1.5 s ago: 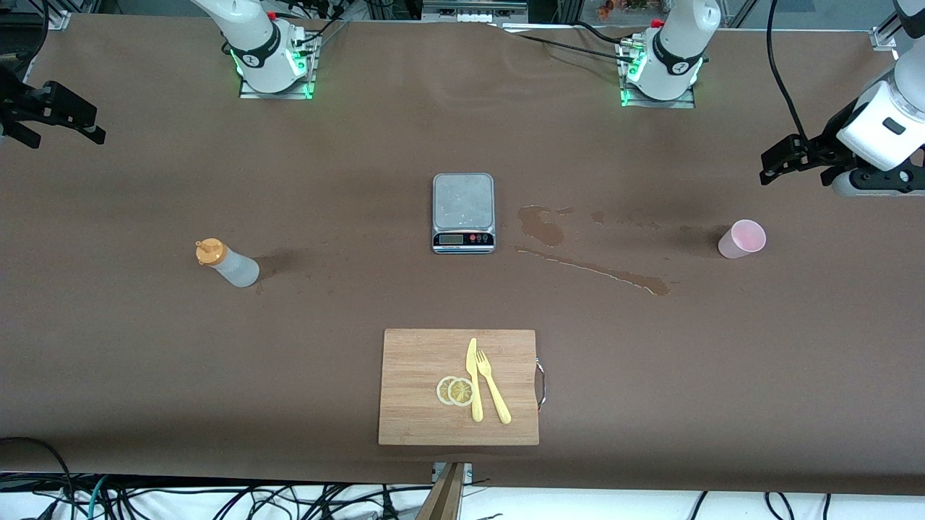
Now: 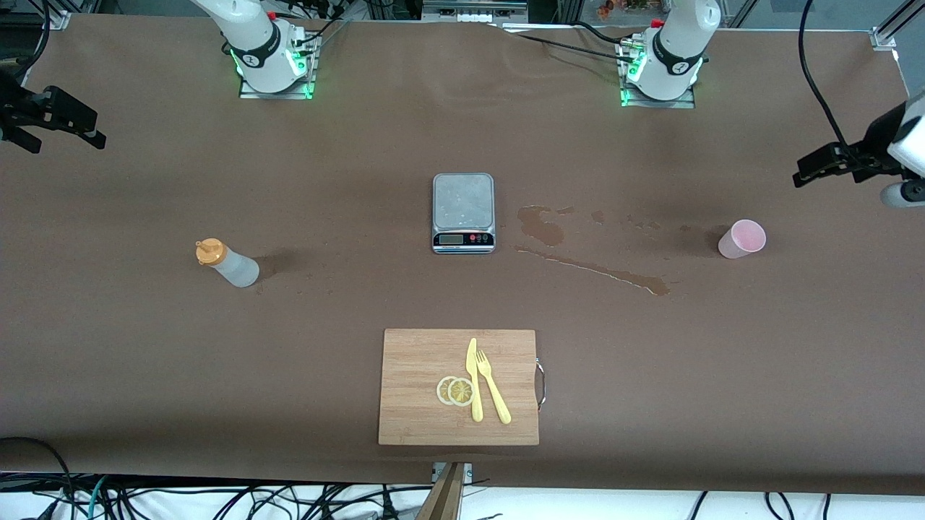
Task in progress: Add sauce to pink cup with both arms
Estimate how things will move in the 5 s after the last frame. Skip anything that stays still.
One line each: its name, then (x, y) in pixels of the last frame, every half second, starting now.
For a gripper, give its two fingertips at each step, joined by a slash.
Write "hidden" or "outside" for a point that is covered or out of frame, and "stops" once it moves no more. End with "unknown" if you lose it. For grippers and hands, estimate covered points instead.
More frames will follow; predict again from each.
pink cup: (741, 240) (741, 240) (741, 240) (741, 240) (741, 240) (741, 240) (748, 241) (684, 235) (574, 206) (493, 185) (471, 186)
robot's left gripper: (797, 181)/(852, 176) (832, 200)/(881, 188) (833, 231)/(875, 224) (774, 230)/(808, 227) (752, 234)/(784, 232) (743, 237)/(756, 237) (764, 243)/(765, 243) (701, 236)/(703, 236) (587, 200)/(589, 200) (491, 173)/(493, 172) (483, 183)/(485, 183)

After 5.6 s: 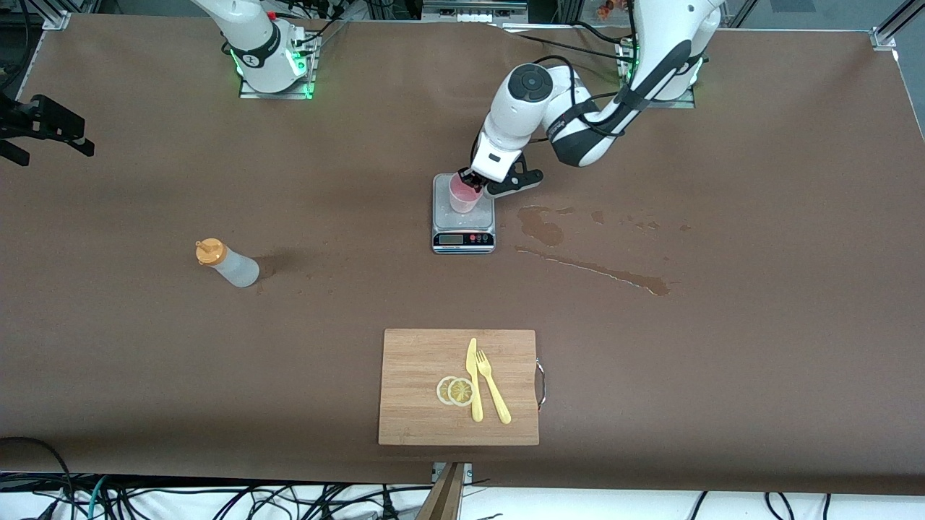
robot's left gripper: (477, 188)/(478, 187) (467, 194)/(485, 188) (463, 187)/(498, 176) (489, 196)/(526, 183) (564, 234)/(603, 216) (678, 278)/(714, 255) (733, 290)/(769, 267) (725, 261)/(767, 240) (720, 213)/(770, 203) (739, 194)/(793, 184) (742, 188)/(798, 178)
robot's right gripper: (29, 160)/(89, 151) (37, 165)/(96, 149) (67, 182)/(115, 152) (88, 208)/(116, 165) (138, 248)/(147, 203) (172, 255)/(176, 215) (195, 258)/(198, 221) (201, 269)/(206, 233) (221, 280)/(226, 244) (235, 278)/(237, 245) (244, 269)/(245, 257)

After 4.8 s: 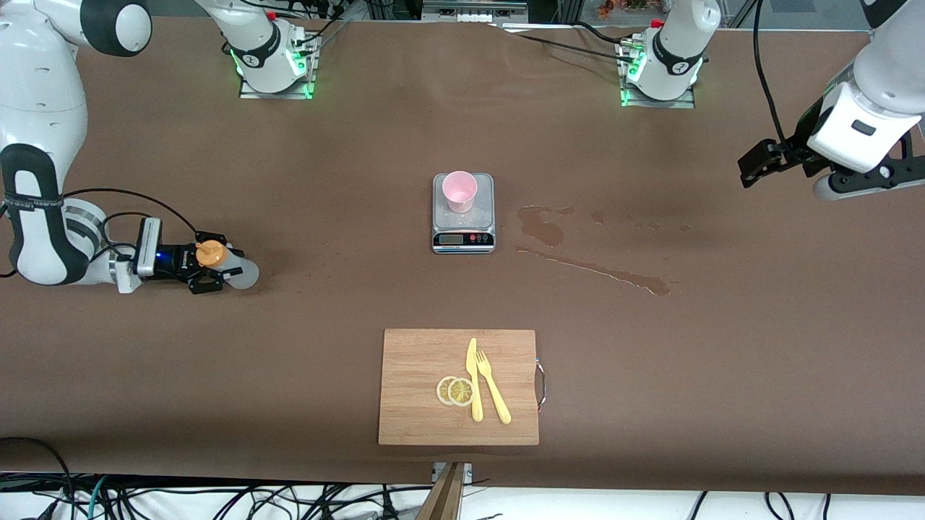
sauce bottle with orange cap: (228, 264) (228, 272) (226, 279) (260, 265) (288, 236) (332, 198) (356, 176) (372, 166) (392, 159) (402, 162) (401, 165)
robot's left gripper: (746, 182)/(803, 172) (759, 190)/(814, 184) (760, 192)/(815, 186) (759, 192)/(814, 186) (757, 192)/(813, 186) stops
robot's right gripper: (243, 270)/(244, 254) (245, 278)/(246, 266) (245, 288)/(246, 274) (279, 282)/(281, 267) (292, 250)/(294, 237) (329, 206)/(331, 194) (353, 189)/(356, 178) (373, 178)/(377, 167) (393, 173)/(398, 163) (402, 176)/(406, 166) (398, 179)/(402, 170)

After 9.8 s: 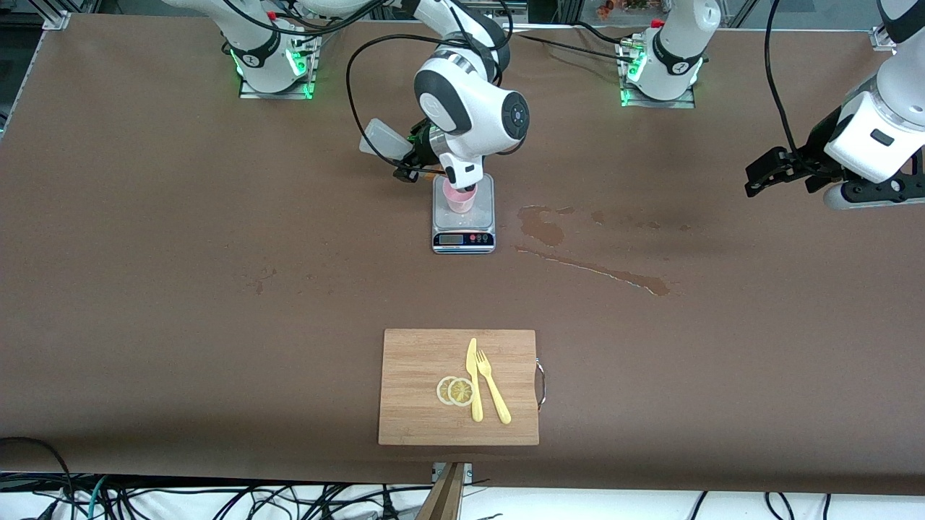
sauce bottle with orange cap: (402, 152) (402, 153) (400, 153) (399, 153) (360, 165) (309, 181) (266, 197) (238, 214) (210, 230) (196, 246) (225, 259)
robot's right gripper: (394, 165)/(398, 155) (394, 166)/(398, 156) (392, 167)/(397, 157) (391, 167)/(395, 157) (380, 174)/(385, 163) (327, 186)/(332, 173) (260, 198)/(263, 184) (224, 217)/(225, 202) (213, 236)/(212, 223) (219, 251)/(219, 239) (244, 261)/(245, 250)

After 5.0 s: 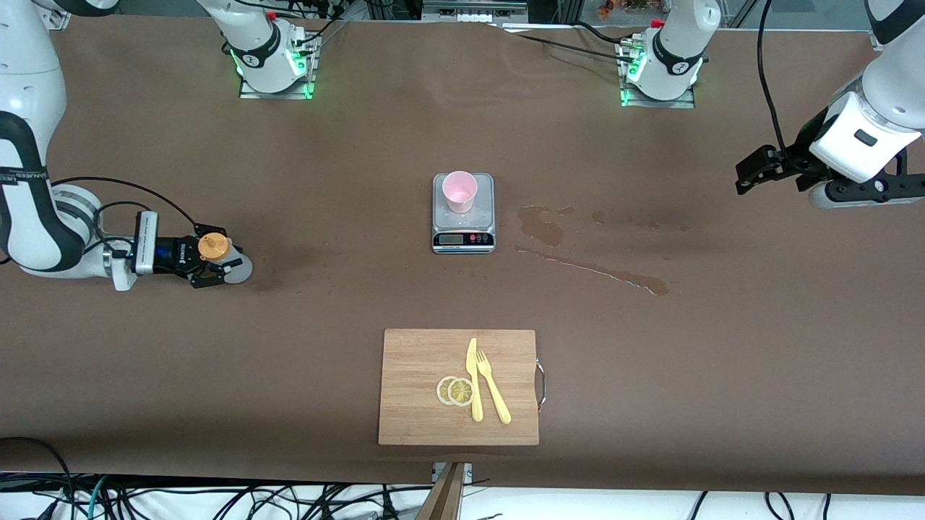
sauce bottle with orange cap: (224, 259) (244, 260) stops
robot's right gripper: (244, 261)/(244, 250) (262, 263)/(263, 252) (260, 272)/(262, 248) (240, 280)/(245, 242) (206, 269)/(208, 231) (140, 254)/(144, 211) (78, 217)/(93, 168) (33, 182)/(74, 140) (14, 159)/(77, 139) (28, 152)/(93, 146) (17, 151)/(84, 146)

